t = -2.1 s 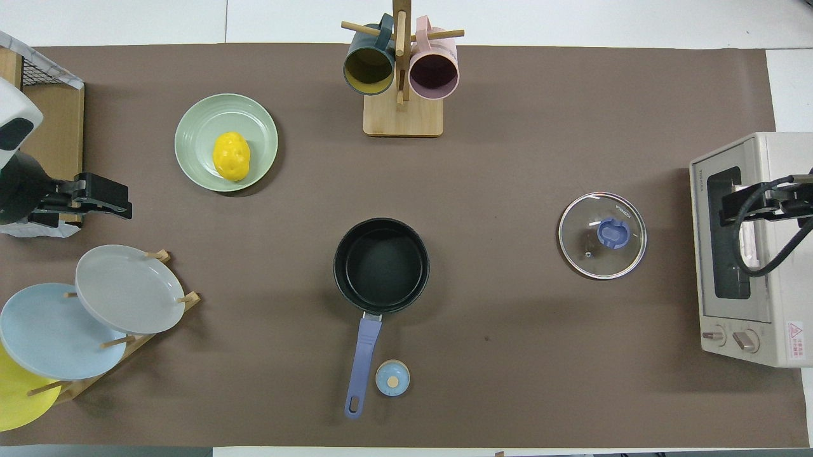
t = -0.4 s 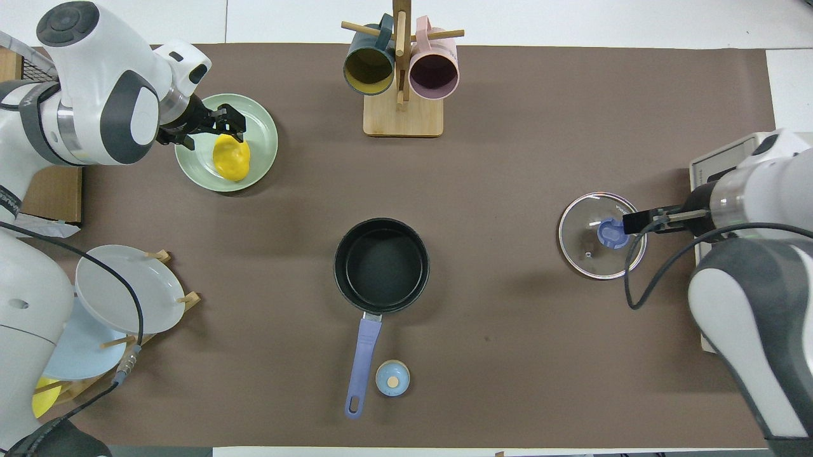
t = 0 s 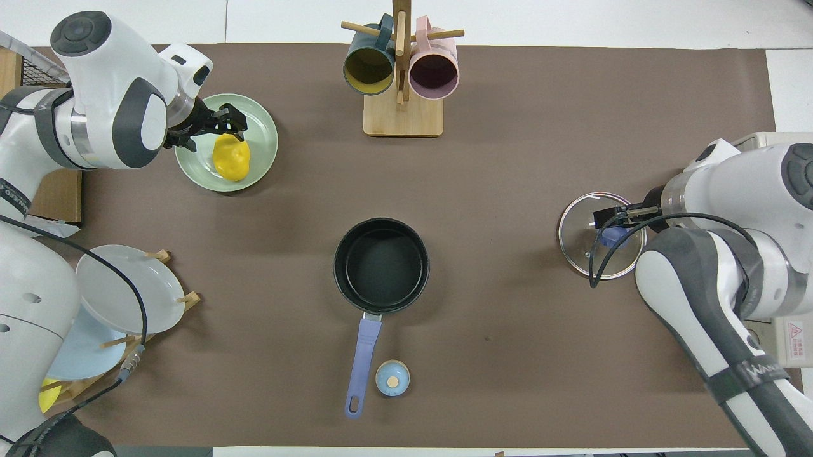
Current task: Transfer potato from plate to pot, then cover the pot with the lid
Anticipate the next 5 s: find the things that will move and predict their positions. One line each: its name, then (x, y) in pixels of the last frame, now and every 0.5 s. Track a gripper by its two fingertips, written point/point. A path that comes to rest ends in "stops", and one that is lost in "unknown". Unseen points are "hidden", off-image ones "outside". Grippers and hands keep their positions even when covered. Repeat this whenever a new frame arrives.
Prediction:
yellow potato: (231, 156) (228, 160) (230, 159) (260, 177) (312, 217) (378, 272) (385, 280) stops
glass lid with blue knob: (602, 235) (602, 235) (602, 235) (601, 235) (601, 235) (601, 235) (600, 235) (595, 235) (584, 231) (576, 231) (570, 231)
robot's left gripper: (239, 137)/(196, 148) (238, 143)/(207, 151) (241, 142)/(214, 149) (247, 133)/(212, 141) (360, 210)/(325, 215) (394, 253)/(362, 254) (400, 263)/(370, 260) (409, 267)/(380, 263) (407, 270)/(378, 264) (404, 271)/(376, 264) (393, 262)/(346, 254)
robot's right gripper: (643, 213)/(596, 218) (634, 211)/(588, 217) (630, 219)/(586, 227) (627, 227)/(585, 234) (626, 228)/(589, 235) (622, 229)/(592, 234) (622, 228)/(592, 234) (621, 225)/(591, 232) (604, 221)/(573, 227) (600, 223)/(568, 227) (592, 222)/(560, 227)

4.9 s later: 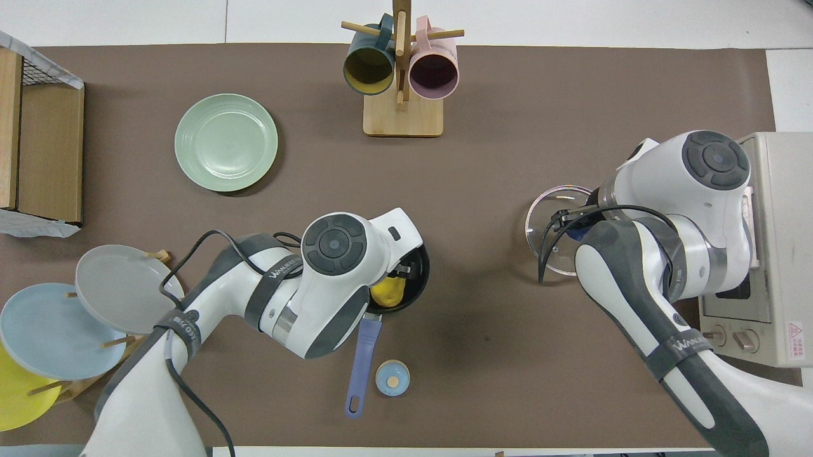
glass lid with blue knob: (570, 231) (567, 231) (507, 237) (422, 257) (385, 272) (381, 274) (381, 274) (381, 273) (381, 270) stops
robot's left gripper: (402, 268)/(357, 259) (284, 201)/(225, 203) (150, 200)/(84, 202) (113, 190)/(41, 193) (125, 187)/(56, 190) (112, 182)/(42, 186) stops
robot's right gripper: (592, 222)/(560, 227) (590, 222)/(559, 227) (493, 240)/(455, 243) (411, 254)/(374, 257) (398, 269)/(363, 274) (396, 271)/(362, 276) (396, 271)/(362, 275) (396, 268)/(361, 273) (397, 263)/(363, 269) stops

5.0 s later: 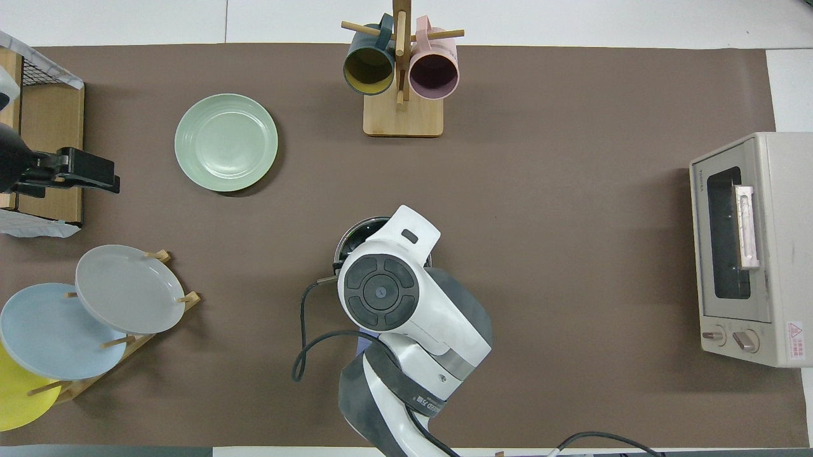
robot's right gripper: (398, 258)/(364, 262) (412, 248)/(361, 254) (450, 211)/(393, 211) (617, 178)/(550, 186) (789, 199)/(712, 208) (812, 201)/(734, 208) (809, 215)/(733, 223) (810, 215)/(734, 224) (812, 216)/(736, 224) stops

